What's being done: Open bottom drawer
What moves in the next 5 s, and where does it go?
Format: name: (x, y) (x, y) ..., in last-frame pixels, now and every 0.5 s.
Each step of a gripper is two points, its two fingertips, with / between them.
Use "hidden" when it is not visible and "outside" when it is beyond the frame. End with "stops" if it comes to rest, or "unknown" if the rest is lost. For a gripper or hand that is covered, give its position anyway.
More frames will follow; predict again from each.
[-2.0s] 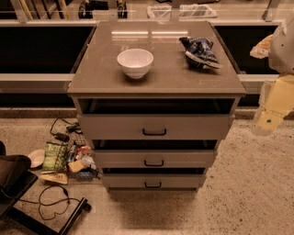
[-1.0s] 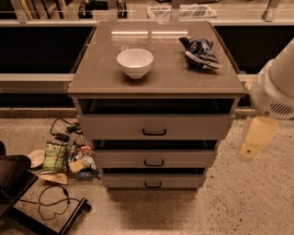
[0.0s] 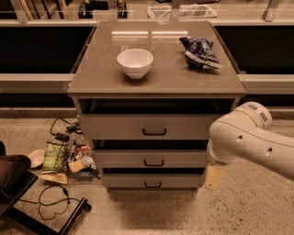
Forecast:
robot gripper: (209, 189)/(214, 137) (204, 195)/(208, 143) (191, 214)/(191, 164) (181, 218)/(183, 171) (177, 216)/(179, 171) (174, 216)/(176, 172) (171, 218)/(173, 176) (171, 215)/(172, 175) (171, 211)/(171, 173) (172, 205)/(171, 170) (170, 201)/(170, 170)

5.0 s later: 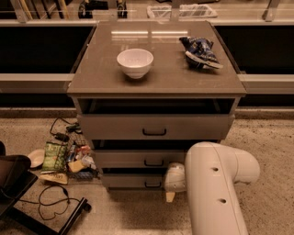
robot gripper: (170, 201)/(170, 170) (168, 194)/(170, 175) (170, 185)/(170, 178) (170, 183)/(170, 178) (170, 183)/(170, 178) (169, 187)/(170, 177) (169, 202)/(170, 173) (170, 210)/(172, 171) (171, 209)/(174, 169) (170, 200)/(173, 177) (170, 191)/(171, 185)

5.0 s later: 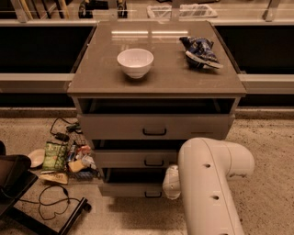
grey drawer with black handle: (153, 184) (153, 187) (153, 189) (153, 192) (153, 194) (153, 195) stops
robot gripper: (170, 191)/(171, 185) (172, 198)/(173, 191) (174, 204)/(175, 198) (175, 210)/(176, 203) (176, 214)/(177, 207) (176, 218)/(178, 210) (176, 219)/(178, 211) stops

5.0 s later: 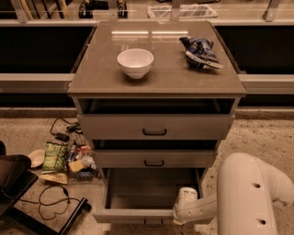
grey drawer with black handle: (153, 197) (153, 197) (153, 197) (153, 197) (153, 197) (153, 197) (153, 197) (153, 198) (153, 201) (153, 202) (153, 203)
robot gripper: (177, 220)/(179, 213) (176, 228)/(179, 204) (175, 233)/(180, 195) (175, 233)/(180, 194) (177, 233)/(181, 192) (176, 233)/(180, 192) (176, 233)/(179, 191) (176, 233)/(180, 202) (178, 229)/(179, 220) (178, 231)/(179, 223) (178, 233)/(179, 225)

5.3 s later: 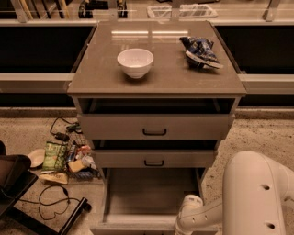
grey drawer with black handle: (153, 204) (153, 204) (153, 205) (153, 206) (153, 207) (153, 209) stops
robot gripper: (178, 233)/(180, 226) (178, 233)/(180, 227) (178, 233)/(180, 229) (179, 233)/(180, 230) (179, 233)/(181, 233) (181, 233)/(182, 233) stops

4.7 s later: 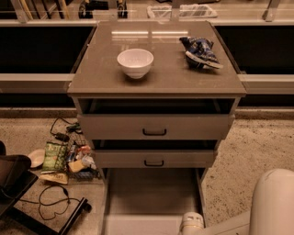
robot gripper: (182, 233)/(184, 233) (181, 233)/(184, 232) (181, 233)/(185, 222) (185, 233)/(189, 220) (190, 233)/(192, 218) (197, 233)/(199, 220) (211, 233)/(213, 233) (217, 233)/(219, 233) (223, 233)/(223, 229) (227, 233)/(227, 219) (232, 233)/(231, 209)

